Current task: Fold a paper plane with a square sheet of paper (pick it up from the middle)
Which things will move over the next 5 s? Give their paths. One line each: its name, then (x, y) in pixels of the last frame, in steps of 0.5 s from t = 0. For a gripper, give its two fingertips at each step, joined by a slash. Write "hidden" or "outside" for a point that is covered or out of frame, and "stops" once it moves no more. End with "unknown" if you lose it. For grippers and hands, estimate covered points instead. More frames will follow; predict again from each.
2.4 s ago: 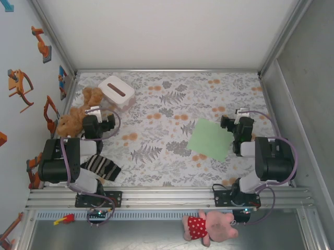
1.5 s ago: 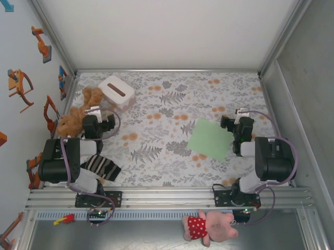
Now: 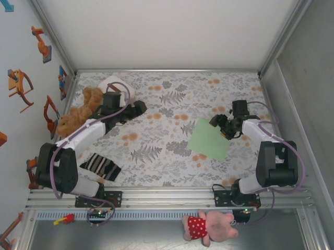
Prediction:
green square paper sheet: (210, 139) (205, 138) (199, 136) (172, 134) (172, 134) (172, 134) (171, 132) (168, 131) (167, 131) (166, 123) (168, 114)
robot's left gripper: (133, 114)/(145, 108) (151, 119)/(162, 114) (153, 120)/(164, 115) (157, 127)/(165, 123) (157, 132)/(166, 128) (158, 132)/(167, 128) (158, 132)/(169, 126) (158, 132)/(170, 126) (160, 132)/(167, 129) (162, 126)/(166, 124) (165, 112)/(168, 110)
robot's right gripper: (212, 124)/(220, 133) (212, 129)/(220, 137) (199, 128)/(208, 135) (175, 124)/(182, 128) (181, 127)/(187, 131) (181, 130)/(187, 133) (179, 130)/(184, 132) (175, 129)/(179, 132) (172, 130)/(175, 132) (179, 122)/(184, 126) (176, 109)/(181, 116)

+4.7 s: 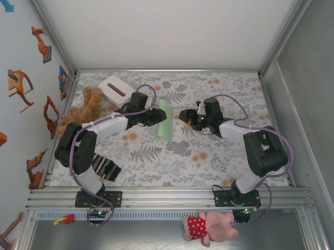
green square paper sheet: (165, 119) (170, 111) (173, 111) (180, 111) (188, 111) (189, 117) (180, 129) stops
robot's left gripper: (163, 120)/(167, 118) (167, 110)/(170, 108) (169, 110)/(171, 107) (166, 116)/(169, 114) (149, 119)/(161, 112) (140, 119)/(153, 112) (144, 127)/(156, 120) (159, 131)/(169, 125) (168, 130)/(176, 126) (172, 129)/(178, 127) (172, 131)/(177, 129)
robot's right gripper: (178, 117)/(184, 122) (175, 109)/(180, 116) (176, 109)/(179, 115) (181, 111)/(181, 111) (187, 111)/(187, 111) (186, 108)/(186, 108) (170, 120)/(170, 120) (176, 124)/(176, 124) (180, 125)/(180, 126) (184, 128)/(184, 128) (185, 128)/(185, 128)

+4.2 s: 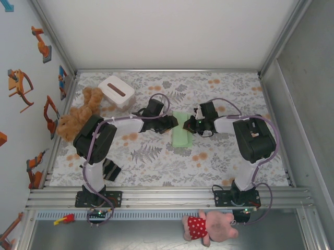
robot's left gripper: (171, 128)/(178, 125) (172, 131)/(178, 129) (172, 131)/(177, 129) (172, 132)/(178, 130) (172, 133)/(179, 131) (172, 133)/(179, 132) (172, 133)/(179, 131) (172, 133)/(179, 132) (172, 133)/(179, 132) (172, 132)/(180, 131) (160, 124)/(169, 121)
robot's right gripper: (183, 127)/(183, 127) (184, 128)/(184, 128) (190, 123)/(192, 125) (196, 124)/(198, 126) (196, 125)/(199, 126) (197, 125)/(199, 126) (194, 126)/(195, 127) (190, 128)/(191, 129) (188, 131)/(188, 131) (189, 132)/(189, 132) (184, 132)/(184, 132)

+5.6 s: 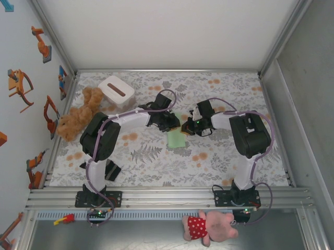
robot's left gripper: (177, 128)/(180, 127) (176, 132)/(178, 131) (176, 135)/(178, 134) (175, 134)/(177, 133) (164, 135)/(167, 134) (173, 129)/(176, 128) (169, 131)/(172, 130) (166, 127)/(169, 127) (169, 125)/(171, 124) (158, 119)/(160, 118) (170, 123)/(172, 122)

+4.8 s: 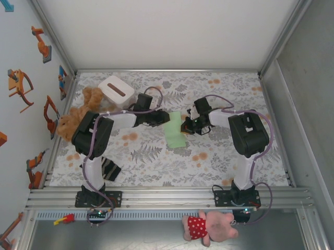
robot's left gripper: (168, 121)/(170, 120) (165, 120)/(167, 119) (160, 114)/(162, 113) (170, 121)/(172, 120) (165, 117)/(167, 115) (160, 111)/(162, 110) (172, 128)/(173, 127) (171, 130)/(172, 130) (172, 130)/(172, 130) (172, 130)/(173, 129) (174, 133)/(176, 132)

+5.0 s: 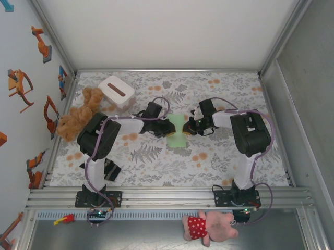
robot's left gripper: (174, 133)/(176, 132) (170, 137)/(171, 137) (174, 135)/(175, 134) (172, 140)/(173, 140) (164, 143)/(165, 143) (172, 142)/(173, 142) (164, 148)/(165, 148) (169, 130)/(172, 128) (172, 123)/(175, 121) (170, 125)/(174, 123) (169, 125)/(173, 123)
robot's right gripper: (183, 132)/(183, 132) (183, 132)/(183, 132) (183, 132)/(183, 132) (183, 132)/(183, 132) (183, 132)/(183, 132) (183, 132)/(183, 132) (183, 132)/(183, 132) (183, 124)/(184, 125) (187, 128)/(192, 132) (188, 133)/(192, 137) (185, 139)/(188, 141)

